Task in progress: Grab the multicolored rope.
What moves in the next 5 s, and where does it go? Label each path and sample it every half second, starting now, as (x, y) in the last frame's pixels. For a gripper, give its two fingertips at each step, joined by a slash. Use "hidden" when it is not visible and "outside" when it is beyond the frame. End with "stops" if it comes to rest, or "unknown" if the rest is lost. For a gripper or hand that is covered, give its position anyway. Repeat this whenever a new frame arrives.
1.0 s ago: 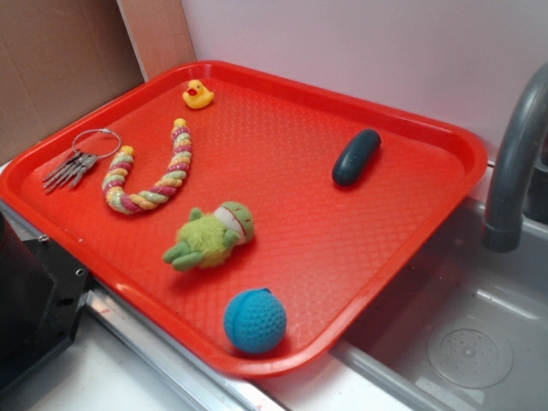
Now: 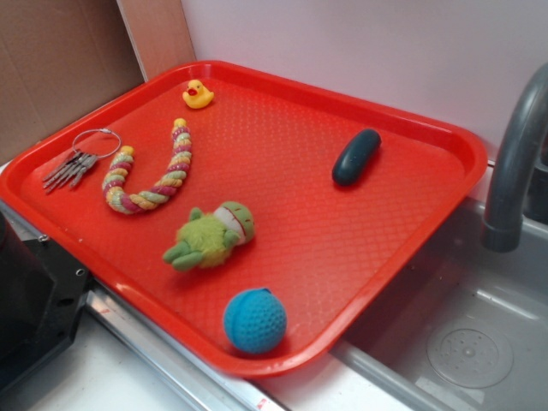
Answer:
multicolored rope: (149, 173) (149, 173) (149, 173) (143, 176) (132, 180) (124, 184) (124, 184) (123, 185) (120, 187) (114, 190) (112, 191)
robot's right gripper: outside (86, 86)/(151, 97) (124, 146)/(182, 158) (144, 141)/(199, 152) (132, 155)/(155, 159) (129, 143)/(144, 144) (121, 140)/(150, 142) (109, 138)/(162, 144) (112, 167)/(163, 176) (111, 186)/(161, 199) (121, 195)/(150, 201)

